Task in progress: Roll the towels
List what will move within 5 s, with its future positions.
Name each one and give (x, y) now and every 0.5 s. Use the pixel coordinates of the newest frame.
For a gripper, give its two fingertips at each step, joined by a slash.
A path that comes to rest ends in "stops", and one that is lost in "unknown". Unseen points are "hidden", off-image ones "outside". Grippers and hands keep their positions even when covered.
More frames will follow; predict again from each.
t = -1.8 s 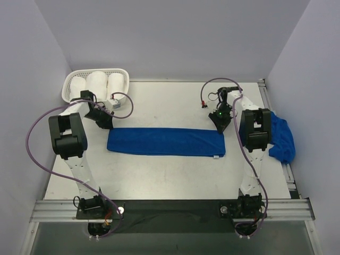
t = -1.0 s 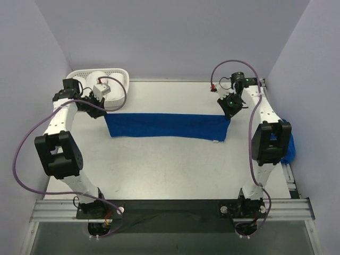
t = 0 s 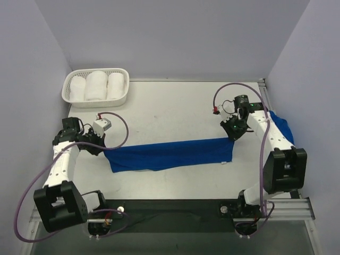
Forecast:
folded blue towel: (169, 155) (168, 144) (167, 138) (167, 138) (168, 138) (169, 138) (170, 138) (166, 138) (163, 138) stops
robot's left gripper: (105, 149)/(105, 149) (106, 135)/(106, 135) (108, 129)/(112, 131) (108, 127)/(117, 133) (109, 143)/(118, 148) (108, 141)/(118, 146) (108, 140)/(118, 145) stops
robot's right gripper: (231, 141)/(232, 141) (225, 126)/(225, 126) (222, 124)/(227, 121) (226, 125)/(231, 124) (220, 135)/(225, 135) (222, 138)/(222, 138) (231, 131)/(231, 131) (202, 129)/(202, 129) (183, 133)/(183, 133) (180, 134)/(180, 134) (177, 136)/(177, 136)

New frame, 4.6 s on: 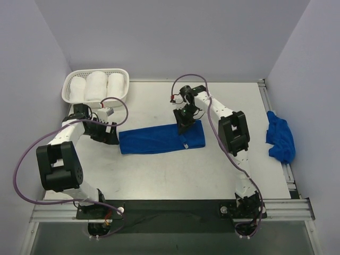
robot's left gripper: (106, 139)/(119, 143) (106, 139)/(118, 143) (112, 140)/(121, 143) (127, 139)/(132, 141) (111, 131)/(120, 132) (121, 136)/(128, 134) (125, 136)/(129, 132) (122, 142)/(125, 137) (122, 143)/(124, 141) (116, 143)/(119, 141) (122, 143)/(126, 142)
robot's right gripper: (180, 135)/(180, 135) (177, 136)/(177, 136) (175, 134)/(181, 133) (195, 134)/(196, 134) (197, 141)/(200, 140) (169, 124)/(170, 123) (153, 129)/(155, 129) (151, 127)/(153, 127) (152, 127)/(153, 127) (152, 127)/(154, 127) (155, 127)/(156, 126)

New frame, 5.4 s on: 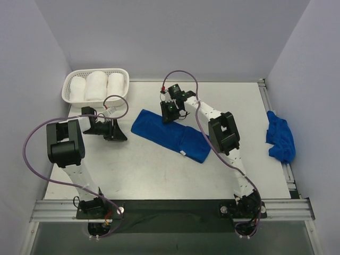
folded blue towel: (171, 136) (175, 138) (178, 140) (172, 143) (168, 143) (168, 143) (168, 143) (168, 146) (168, 138) (166, 136) (164, 134)
robot's left gripper: (123, 139)/(127, 139) (142, 131)/(147, 134) (153, 128)/(158, 131) (154, 113)/(160, 117) (141, 116)/(147, 122) (163, 171)/(162, 181) (166, 176)/(166, 181) (162, 180)/(162, 180) (162, 155)/(162, 155) (160, 153)/(160, 153) (157, 149)/(157, 149)
robot's right gripper: (164, 123)/(166, 123) (202, 112)/(207, 111) (211, 144)/(211, 144) (187, 168)/(189, 168) (187, 144)/(189, 144) (177, 156)/(179, 156) (177, 156)/(178, 156) (178, 155)/(181, 155) (186, 138)/(192, 139) (182, 143)/(183, 143) (178, 144)/(179, 145)

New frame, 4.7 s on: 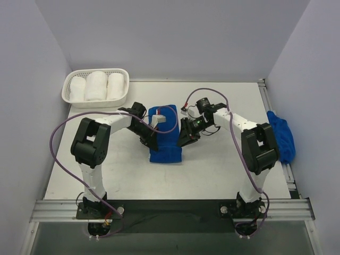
folded blue towel: (165, 134) (163, 134) (163, 134) (163, 134) (163, 134) (163, 134) (163, 134) (162, 136) (159, 143) stops
robot's left gripper: (158, 150)/(158, 151) (154, 150)/(154, 150) (154, 151)/(155, 151) (141, 144)/(144, 147) (158, 154)/(158, 166) (158, 156)/(158, 159) (159, 157)/(159, 158) (159, 160)/(160, 161) (156, 168)/(156, 169) (155, 169)/(155, 169) (152, 164)/(153, 165)
robot's right gripper: (178, 146)/(179, 146) (177, 145)/(178, 145) (169, 150)/(171, 151) (170, 155)/(172, 156) (172, 155)/(173, 155) (172, 155)/(173, 155) (189, 139)/(191, 140) (192, 158)/(194, 153) (175, 171)/(176, 162) (167, 172)/(167, 166) (166, 169)/(167, 168)

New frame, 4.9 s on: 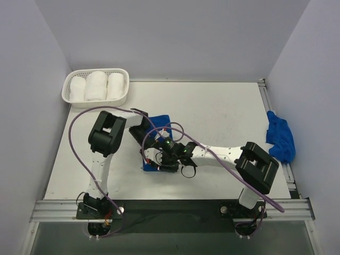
folded blue towel: (158, 143) (163, 147) (164, 148) (165, 148) (165, 148) (164, 147) (163, 145) (162, 145) (161, 146) (162, 148) (161, 149)
robot's left gripper: (153, 167)/(154, 167) (139, 153)/(140, 154) (124, 155)/(127, 163) (154, 164)/(151, 176) (161, 165)/(160, 171) (160, 165)/(159, 171) (160, 162)/(160, 165) (160, 163)/(160, 164) (159, 164)/(160, 164) (156, 162)/(157, 162) (124, 129)/(128, 132)
robot's right gripper: (167, 169)/(167, 168) (170, 175)/(170, 174) (169, 172)/(170, 172) (168, 172)/(168, 172) (168, 170)/(169, 170) (178, 147)/(182, 146) (196, 148)/(200, 144) (179, 167)/(181, 157) (164, 168)/(164, 157) (164, 164)/(164, 163) (166, 168)/(166, 167)

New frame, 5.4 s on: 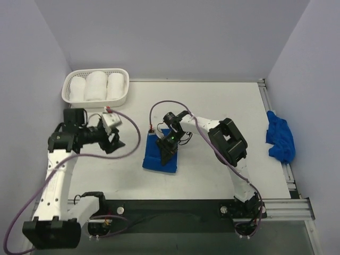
folded blue towel: (160, 151) (161, 152) (162, 153) (162, 153) (163, 152) (162, 153) (160, 156) (160, 158) (159, 160) (160, 163) (163, 166)
robot's left gripper: (118, 130)/(125, 143) (152, 154)/(150, 171) (159, 161)/(156, 173) (160, 166)/(160, 170) (161, 163)/(161, 166) (160, 164)/(161, 164) (158, 167)/(159, 167) (157, 166)/(158, 166) (130, 132)/(133, 136) (129, 147)/(132, 161) (159, 166)/(155, 181)
robot's right gripper: (163, 165)/(163, 165) (162, 166)/(163, 166) (163, 166)/(163, 166) (167, 152)/(174, 152) (198, 139)/(206, 132) (194, 172)/(197, 158) (167, 176)/(165, 160) (164, 167)/(164, 167) (164, 171)/(164, 169) (163, 173)/(164, 172) (165, 173)/(165, 173)

